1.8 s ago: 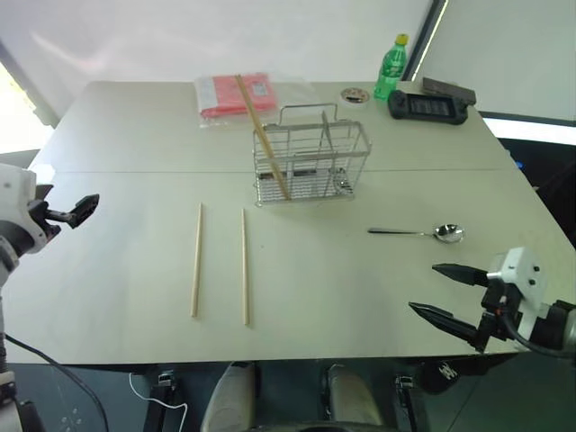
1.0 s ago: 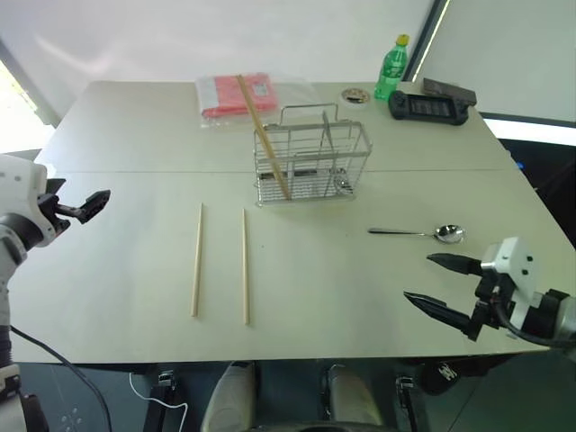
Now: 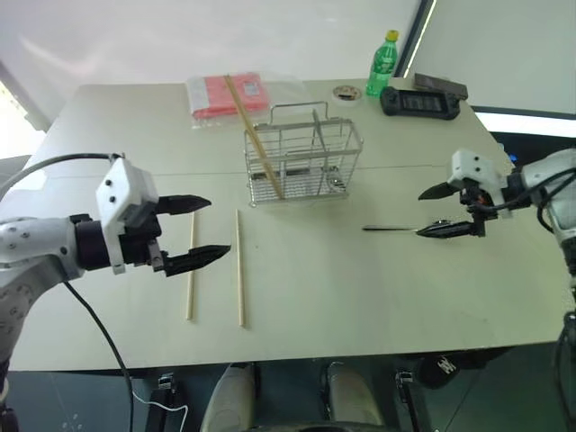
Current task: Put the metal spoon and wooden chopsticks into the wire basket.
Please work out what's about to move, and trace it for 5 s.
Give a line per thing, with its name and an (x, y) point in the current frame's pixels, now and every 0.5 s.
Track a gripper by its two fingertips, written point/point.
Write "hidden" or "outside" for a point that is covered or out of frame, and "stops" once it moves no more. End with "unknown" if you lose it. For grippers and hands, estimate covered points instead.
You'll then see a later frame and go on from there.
metal spoon: (412, 229) (410, 229) (403, 226) (379, 221) (321, 58) (317, 96) (318, 136) (319, 152) (320, 152) (322, 152) (326, 153)
left gripper: (212, 203)/(231, 247) (218, 200)/(236, 247) (223, 193)/(242, 244) (212, 175)/(234, 220) (203, 149)/(230, 192) (199, 145)/(228, 187) (196, 138)/(226, 181) (185, 147)/(215, 187) (176, 193)/(197, 207) (186, 219)/(202, 223) (194, 222)/(203, 228)
right gripper: (418, 198)/(415, 232) (411, 211)/(407, 236) (405, 226)/(404, 229) (378, 220)/(377, 225) (320, 59)/(315, 63) (317, 104)/(312, 107) (328, 102)/(302, 107) (352, 109)/(325, 135) (371, 167)/(359, 211) (370, 203)/(361, 249) (367, 203)/(356, 249)

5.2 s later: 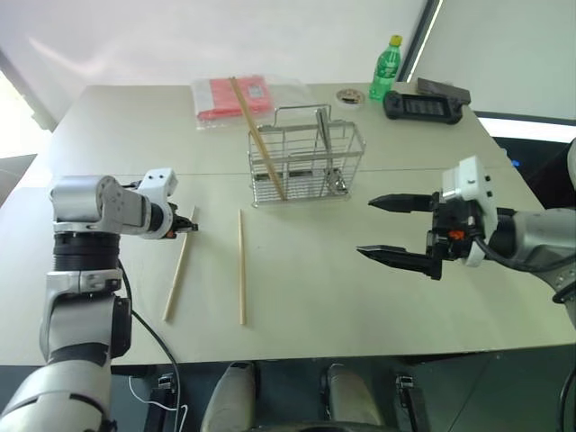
metal spoon: (328, 153) (338, 152) (333, 152) (331, 152) (329, 152) (329, 152) (327, 152) (327, 152) (340, 152) (333, 152) (335, 152)
wooden chopstick: (180, 264) (159, 70) (243, 66) (264, 104) (265, 131) (265, 132) (262, 132) (262, 132) (275, 129) (269, 130) (270, 130)
wooden chopstick: (241, 267) (246, 266) (243, 266) (242, 266) (241, 266) (241, 267) (239, 267) (224, 266) (173, 157) (258, 90) (281, 111)
left gripper: (194, 225)/(198, 228) (140, 22)/(144, 24) (233, 10)/(237, 12) (242, 40)/(258, 45) (211, 42)/(248, 51) (221, 183)/(240, 192) (247, 212)/(265, 223) (244, 229)/(248, 231) (162, 119)/(166, 121) (260, 20)/(264, 22) (287, 66)/(291, 69)
right gripper: (368, 203)/(356, 248) (373, 202)/(361, 246) (378, 199)/(362, 242) (381, 194)/(364, 237) (383, 186)/(364, 228) (379, 192)/(360, 232) (381, 200)/(363, 239) (383, 195)/(364, 235) (383, 194)/(364, 234) stops

